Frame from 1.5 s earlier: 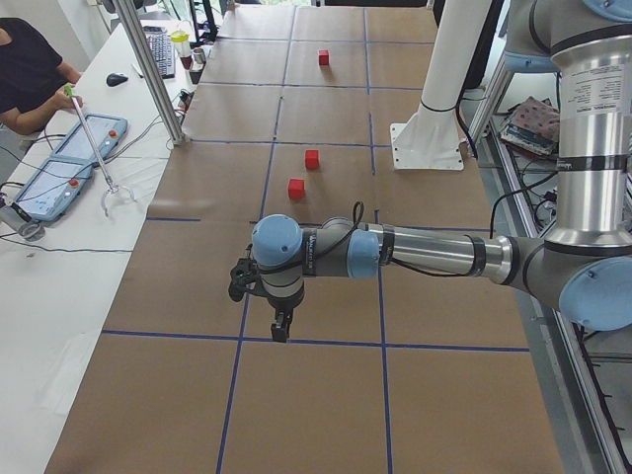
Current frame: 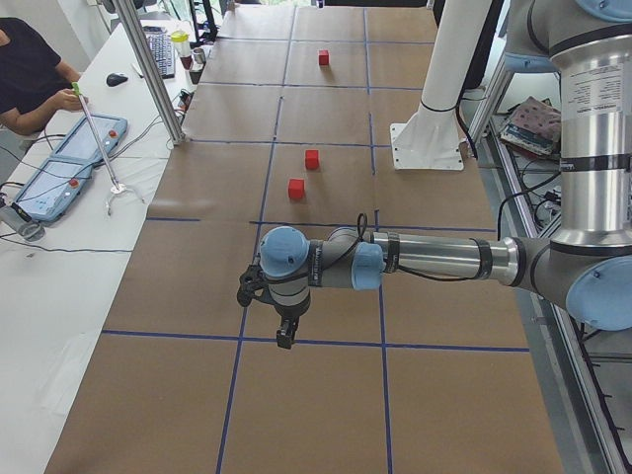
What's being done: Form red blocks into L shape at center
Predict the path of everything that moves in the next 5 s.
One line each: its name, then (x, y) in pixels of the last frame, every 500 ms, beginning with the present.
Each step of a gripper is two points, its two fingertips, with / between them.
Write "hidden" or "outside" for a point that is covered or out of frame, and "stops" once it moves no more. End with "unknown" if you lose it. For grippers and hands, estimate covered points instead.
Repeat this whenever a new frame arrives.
red block: (324, 58) (324, 58) (324, 58) (324, 58) (324, 58) (324, 58) (324, 58) (325, 67) (325, 75) (326, 84) (326, 116)
robot's right gripper: (322, 12)/(321, 5) (320, 19)/(317, 12) (315, 32)/(314, 26) (319, 48)/(317, 41) (323, 57)/(321, 49) (324, 58)/(322, 50) (326, 62)/(323, 54) (327, 65)/(324, 58) (325, 66)/(322, 62) (328, 89)/(326, 84) (329, 124)/(328, 117)

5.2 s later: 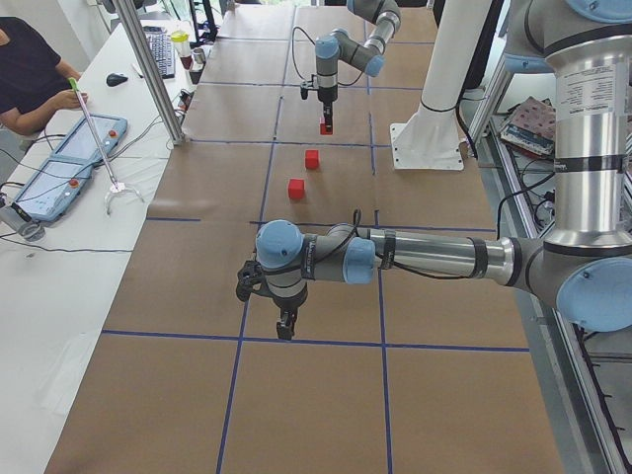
red block: (326, 126) (328, 132) (331, 138) stops
robot's left gripper: (290, 333)/(299, 299) (290, 330)/(298, 297) (290, 330)/(298, 296) (289, 330)/(298, 296) (289, 330)/(298, 296) (286, 327)/(296, 293) (275, 298)/(286, 267) (275, 227)/(284, 202) (307, 174)/(311, 153) (319, 163)/(321, 145) (316, 165)/(317, 149)
robot's right gripper: (328, 132)/(328, 125) (331, 146)/(332, 138) (334, 149)/(335, 141) (334, 148)/(335, 140) (334, 147)/(335, 139) (332, 145)/(333, 132) (325, 125)/(325, 112) (321, 108)/(323, 97) (322, 104)/(323, 94) (321, 97)/(323, 87) (324, 90)/(326, 80)

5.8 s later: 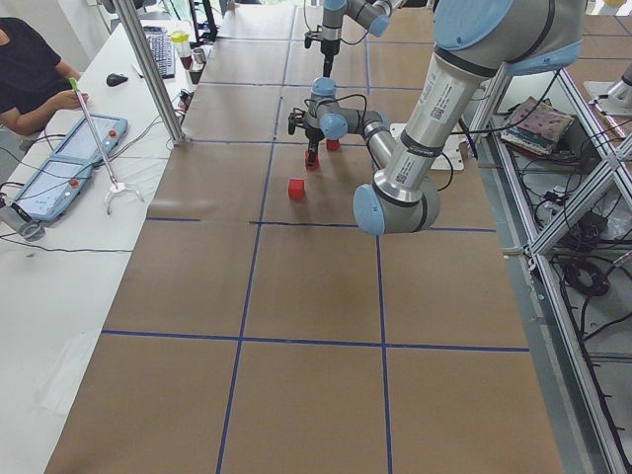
red block: (312, 159) (311, 152) (311, 146) (312, 141) (317, 141) (320, 139) (322, 138) stops
robot's left gripper: (310, 166)/(311, 151) (308, 163)/(309, 154) (307, 150)/(308, 141) (308, 146)/(309, 137) (314, 145)/(314, 136) (317, 143)/(317, 134) (319, 143)/(320, 134) stops

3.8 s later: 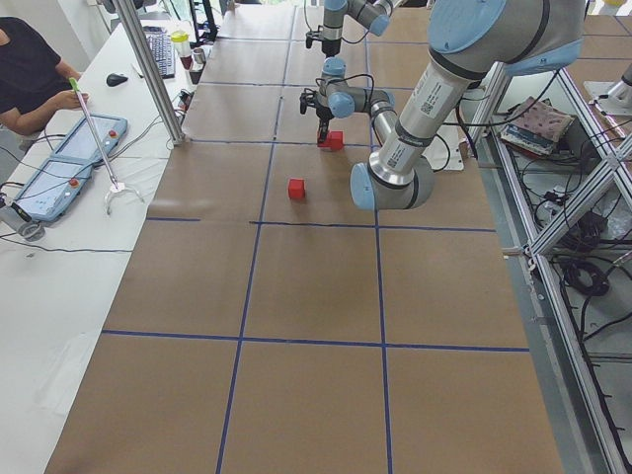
robot's left gripper: (321, 144)/(321, 134) (321, 144)/(322, 134) (322, 144)/(322, 133) (318, 137)/(320, 121) (297, 143)/(300, 127) (284, 170)/(288, 153) (284, 187)/(287, 169) (289, 191)/(292, 173) (293, 192)/(296, 174) (293, 195)/(296, 178) (293, 195)/(295, 181)

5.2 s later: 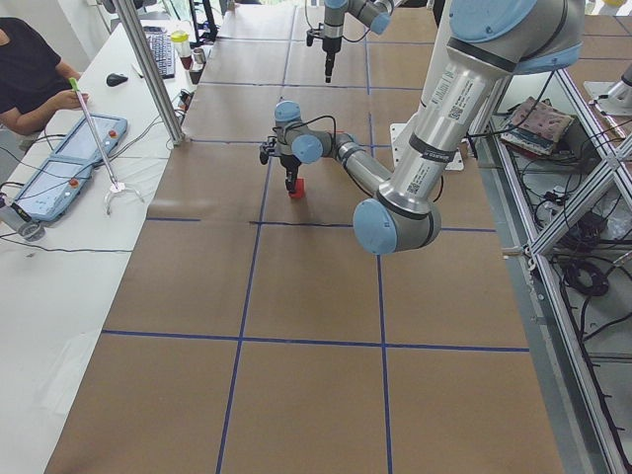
red block: (296, 189) (301, 178) (306, 168) (313, 161) (320, 155) (325, 151) stops
robot's left gripper: (293, 193)/(295, 183) (294, 180)/(292, 170) (307, 174)/(297, 167) (324, 162)/(311, 160) (331, 156)/(317, 156) (331, 153)/(318, 154) (334, 150)/(321, 151) (334, 149)/(321, 149) (332, 151)/(319, 151) stops

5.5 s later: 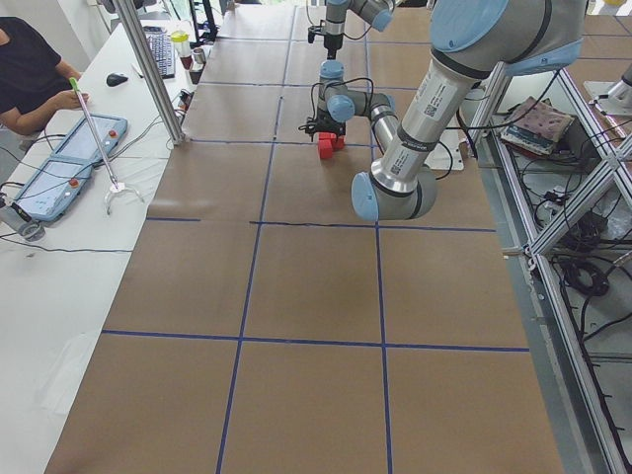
robot's left gripper: (335, 143)/(313, 141) (329, 135)/(306, 130) (316, 153)/(296, 142) (290, 206)/(278, 187) (276, 258)/(274, 230) (265, 315)/(272, 282) (275, 332)/(280, 297) (280, 329)/(284, 295) (281, 331)/(285, 296) (295, 330)/(297, 295) (299, 328)/(302, 294)
robot's right gripper: (329, 83)/(330, 72) (323, 77)/(326, 67) (311, 58)/(314, 49) (305, 34)/(308, 26) (314, 15)/(315, 6) (328, 9)/(327, 1) (329, 10)/(328, 2) stops

